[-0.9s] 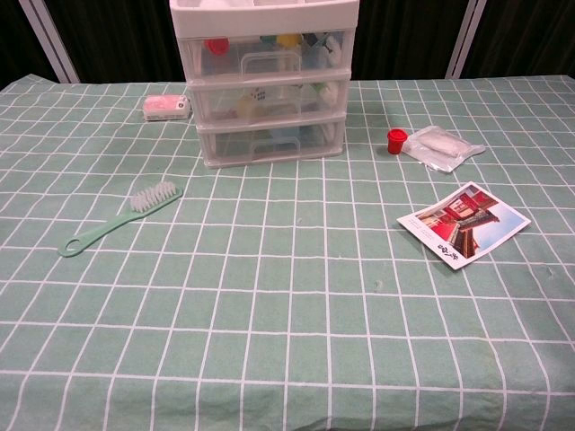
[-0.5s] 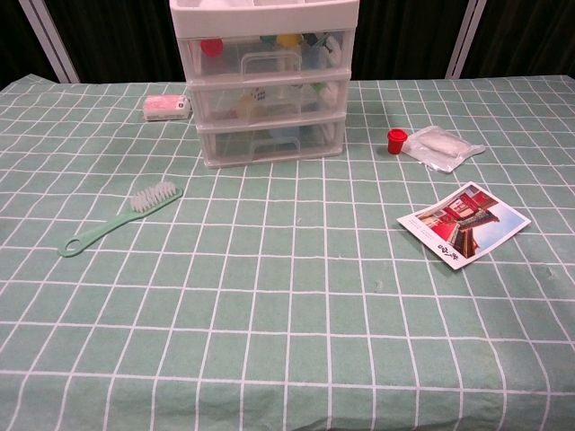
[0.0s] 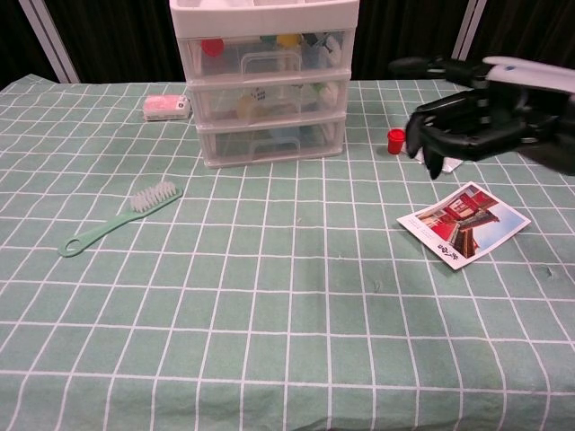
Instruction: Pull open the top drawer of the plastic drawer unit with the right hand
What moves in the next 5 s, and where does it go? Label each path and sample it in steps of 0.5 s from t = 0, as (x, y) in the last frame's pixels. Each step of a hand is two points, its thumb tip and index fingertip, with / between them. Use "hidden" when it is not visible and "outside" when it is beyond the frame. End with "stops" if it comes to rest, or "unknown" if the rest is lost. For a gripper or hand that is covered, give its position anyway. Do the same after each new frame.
white plastic drawer unit: (267, 79) (267, 79) (267, 79) (260, 78) (258, 84) stops
clear plastic top drawer: (266, 52) (266, 52) (266, 52) (260, 50) (257, 57) (260, 66) (261, 68) (261, 68) (271, 84) (286, 96) (288, 97)
small red cup: (212, 46) (213, 46) (214, 45) (210, 43) (203, 52) (204, 60) (203, 61) (202, 61) (202, 78) (207, 93) (211, 94)
yellow bell: (288, 38) (288, 38) (288, 38) (284, 36) (279, 42) (284, 50) (286, 51) (286, 51) (293, 67) (302, 79) (304, 80)
teal binder clip: (270, 40) (270, 40) (270, 40) (266, 37) (260, 43) (264, 49) (265, 50) (265, 50) (269, 67) (275, 80) (276, 82)
black and silver keys: (316, 41) (316, 41) (316, 41) (311, 39) (308, 45) (314, 51) (316, 52) (316, 53) (328, 65) (340, 75) (342, 76)
right robot hand: (434, 174)/(391, 66) (304, 157)/(283, 72) (267, 147)/(250, 70) (258, 138)/(236, 67) (263, 148)/(235, 76) (278, 176)/(238, 103) (338, 147)/(264, 50) (364, 126)/(283, 51) (400, 130)/(308, 85) (440, 147)/(330, 103) (409, 83)/(331, 32)

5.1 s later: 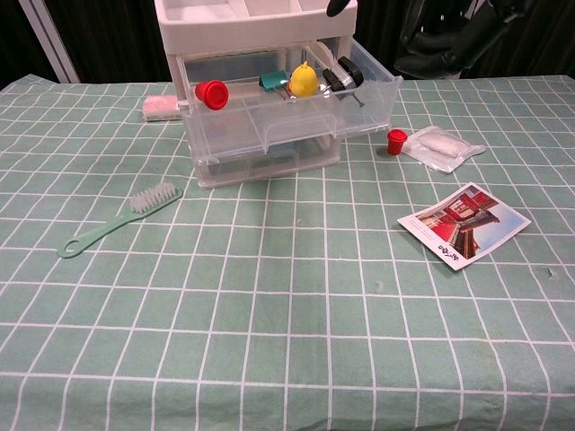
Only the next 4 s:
black and silver keys: (342, 76) (342, 76) (345, 77) (348, 78) (348, 74) (350, 45) (420, 52) (461, 148) (399, 190)
right robot hand: (400, 66)/(331, 13) (369, 69)/(303, 34) (368, 82)/(321, 57) (369, 89)/(334, 71) (368, 91)/(335, 74) (368, 58)/(334, 40) (435, 70)/(402, 46) (478, 158)/(440, 121) (421, 186)/(376, 136)

